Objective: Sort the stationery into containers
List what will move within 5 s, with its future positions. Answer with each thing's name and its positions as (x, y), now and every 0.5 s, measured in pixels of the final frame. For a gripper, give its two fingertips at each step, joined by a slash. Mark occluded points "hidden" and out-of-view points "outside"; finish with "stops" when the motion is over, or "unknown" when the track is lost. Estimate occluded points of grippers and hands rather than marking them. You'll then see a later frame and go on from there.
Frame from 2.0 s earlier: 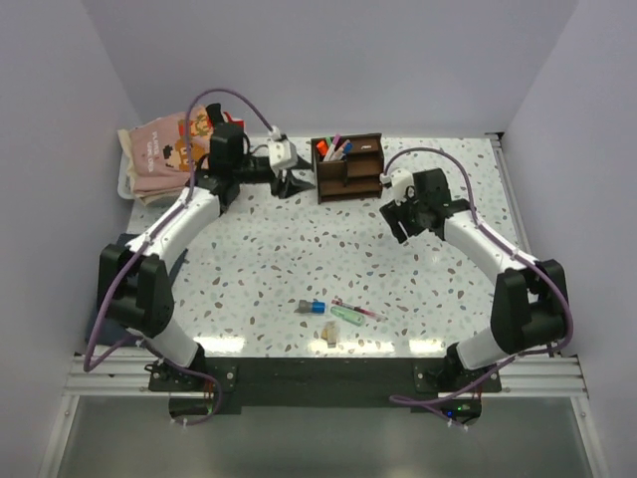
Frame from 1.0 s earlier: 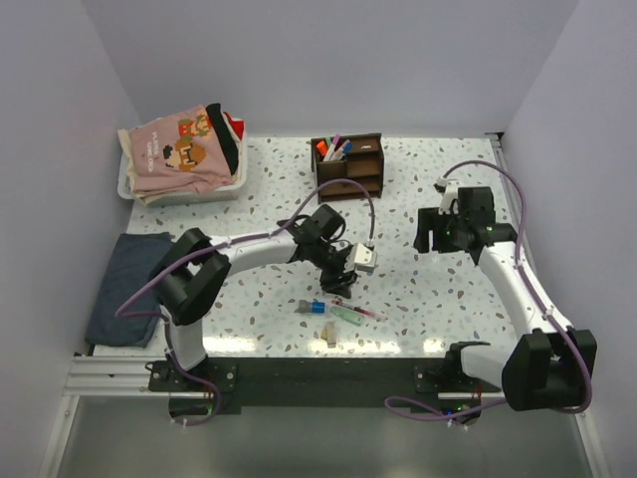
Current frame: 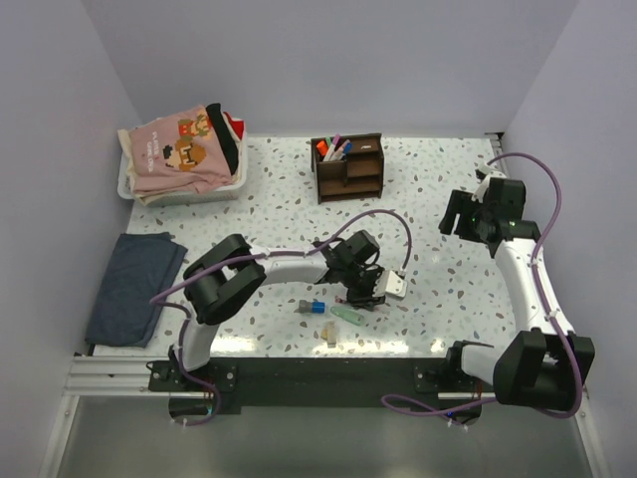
thin pink pen: (359, 304) (362, 302) (371, 279) (363, 183) (346, 124) (343, 129) (336, 140) (333, 151) stops
robot's left gripper: (376, 300)/(374, 310) (376, 301)/(375, 306) (374, 295)/(374, 295) (373, 179)/(373, 179) (352, 122)/(352, 122) (344, 125)/(344, 125) (338, 133)/(338, 133) (323, 147)/(324, 149) (318, 125)/(321, 138) (308, 193)/(311, 213) (290, 255)/(295, 271)
robot's right gripper: (440, 225)/(465, 231) (441, 227)/(466, 233) (440, 228)/(464, 234) (441, 218)/(465, 223) (441, 214)/(464, 218) (444, 213)/(468, 215) (441, 218)/(464, 217) (416, 221)/(439, 217) (416, 219)/(439, 214) (392, 237)/(410, 225) (369, 289)/(378, 266)

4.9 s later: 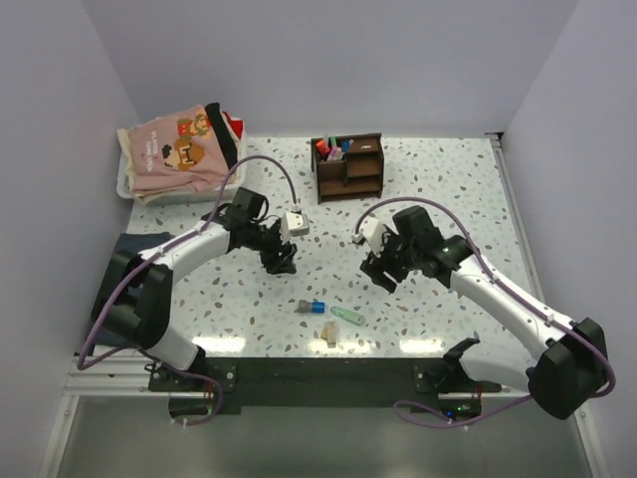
robot's left gripper: (292, 253)/(296, 270) (267, 235)/(286, 256) (268, 228)/(289, 247) (259, 235)/(281, 254) (258, 236)/(281, 255) (256, 235)/(279, 254) (248, 238)/(273, 255) (245, 238)/(270, 253) (290, 262)/(291, 263) (308, 271)/(308, 271) (311, 277)/(311, 277)
robot's right gripper: (373, 281)/(383, 259) (360, 294)/(372, 271) (353, 278)/(367, 257) (344, 305)/(353, 280) (337, 306)/(346, 284) (323, 308)/(329, 285) (318, 314)/(322, 291) (317, 314)/(319, 299) (330, 299)/(330, 290) (337, 290)/(336, 281) (331, 286)/(331, 276)

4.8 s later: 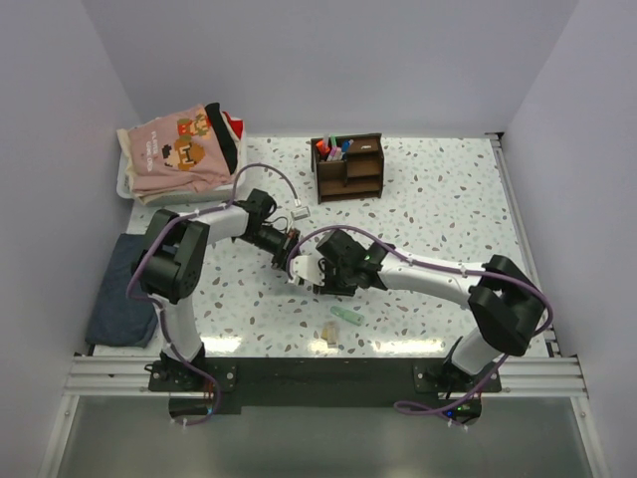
blue and grey glue stick: hidden hidden hidden hidden hidden (362, 178) (366, 168) (369, 166) hidden hidden hidden
robot's left gripper: (310, 276)/(310, 276) (311, 279)/(311, 279) (311, 281)/(311, 281) (311, 278)/(311, 278) (286, 231)/(289, 236) (286, 224)/(291, 229) (286, 226)/(291, 231) (286, 229)/(291, 234) stops
robot's right gripper: (336, 289)/(335, 279) (327, 281)/(327, 271) (321, 281)/(321, 271) (319, 282)/(320, 273) (349, 218)/(352, 209) (369, 170)/(375, 162) (368, 161)/(374, 154) (369, 167)/(375, 160) (367, 156)/(374, 150) (367, 153)/(375, 146) (367, 150)/(379, 140)

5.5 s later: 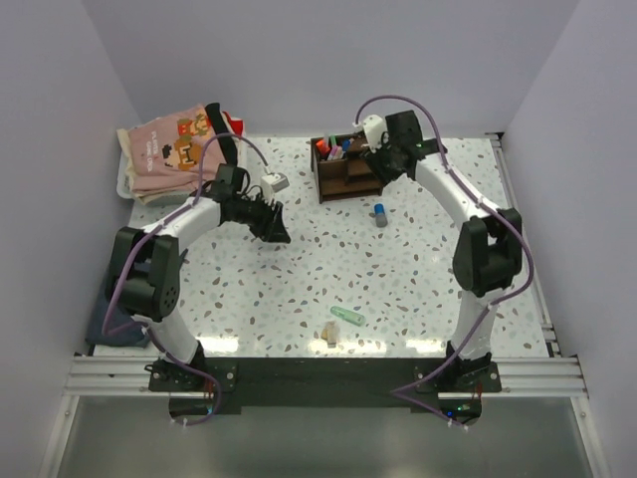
blue and grey glue stick: (380, 215) (384, 215) (384, 214) (389, 226) (372, 214) (353, 183) (336, 178) (328, 181) (327, 185) (328, 194) (328, 213)
robot's left gripper: (284, 233)/(290, 240) (282, 229)/(291, 237) (281, 231)/(289, 238) (283, 228)/(292, 235) (304, 223)/(310, 228) (320, 201)/(321, 200) (328, 196)/(329, 195) (330, 191)/(330, 190) (330, 192)/(330, 191) (330, 202)/(330, 203) (321, 221)/(324, 229)
robot's right gripper: (378, 178)/(390, 167) (375, 209)/(391, 204) (376, 210)/(388, 207) (387, 228)/(393, 226) (361, 207)/(368, 205) (345, 169)/(352, 170) (328, 174)/(334, 175) (321, 180)/(328, 181) (318, 182)/(325, 183) (336, 163)/(351, 164) (350, 189)/(360, 187)

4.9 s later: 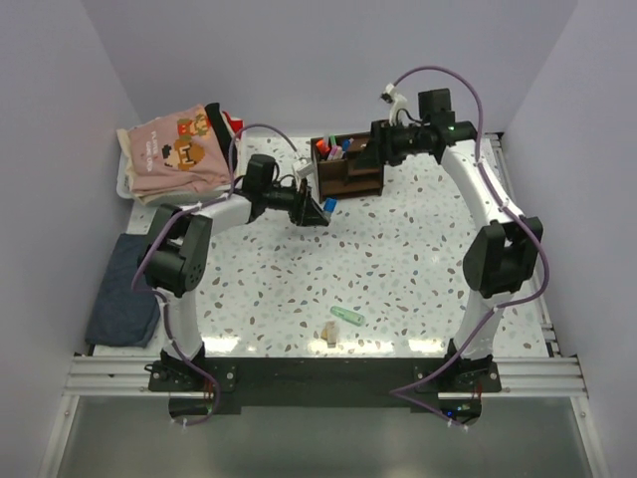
blue and grey glue stick: (327, 209) (328, 223) (332, 228) (333, 228) (338, 212) (350, 189) (362, 169) (365, 164) (368, 163) stops
robot's left gripper: (326, 216)/(329, 222) (323, 225)/(325, 236) (330, 232)/(331, 242) (331, 228)/(332, 239) (329, 226)/(331, 236) (305, 205)/(312, 219) (304, 202)/(312, 216) (303, 209)/(310, 223) (303, 209)/(311, 223) (304, 209)/(311, 223) (293, 198)/(303, 213)
robot's right gripper: (354, 167)/(364, 164) (342, 206)/(353, 204) (334, 215)/(344, 212) (335, 222)/(342, 220) (335, 220)/(340, 219) (352, 186)/(357, 179) (364, 163)/(369, 156) (368, 162)/(374, 155) (366, 159)/(372, 152) (362, 155)/(375, 140) (387, 163)/(408, 147)

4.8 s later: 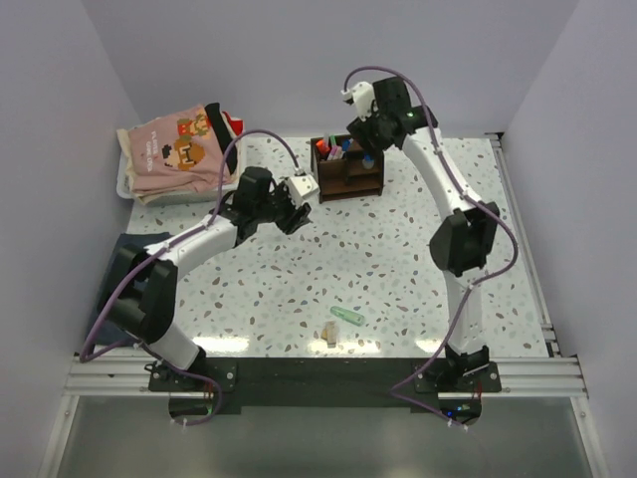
light green highlighter: (347, 315) (347, 315) (347, 315) (347, 315) (347, 314) (347, 313) hidden hidden hidden hidden (352, 269)
robot's left gripper: (300, 205)/(309, 220) (281, 207)/(293, 220) (269, 215)/(284, 227) (266, 213)/(281, 224) (264, 211)/(280, 221) stops
robot's right gripper: (370, 149)/(388, 133) (370, 251)/(381, 234) (348, 305)/(360, 290) (344, 316)/(357, 303) (349, 321)/(356, 314) (352, 300)/(358, 295) (353, 288)/(368, 278) (355, 286)/(370, 275) (354, 284)/(370, 271) (354, 284)/(367, 273) (355, 281)/(364, 274)

